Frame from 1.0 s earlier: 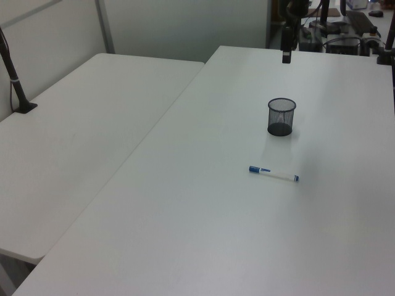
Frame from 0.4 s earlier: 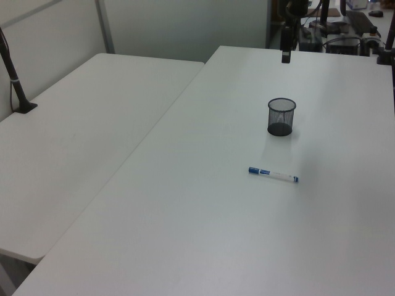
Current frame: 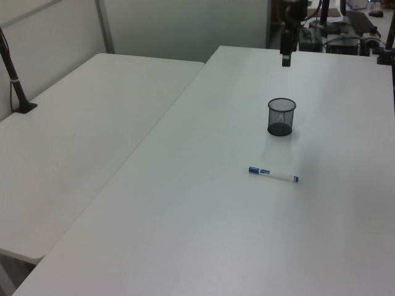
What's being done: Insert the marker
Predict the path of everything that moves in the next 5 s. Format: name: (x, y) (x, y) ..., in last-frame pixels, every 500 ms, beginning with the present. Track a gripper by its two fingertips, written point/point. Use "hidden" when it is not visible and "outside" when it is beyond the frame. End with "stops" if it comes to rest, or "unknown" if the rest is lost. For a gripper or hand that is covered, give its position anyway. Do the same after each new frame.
blue and white marker: (273, 175) (273, 175) (273, 175) (273, 175) (271, 170) (257, 133) (266, 85) (278, 81) (272, 96) (277, 108) (278, 112)
gripper: (292, 52)/(286, 66) (280, 92)/(277, 108) (267, 131)/(261, 147) (259, 161)/(255, 171) (257, 173)/(255, 177) (241, 144)/(239, 147) (252, 79)/(250, 82) (266, 74)/(264, 76) (259, 89)/(257, 91) (260, 87)/(254, 96) (267, 78)/(260, 92)

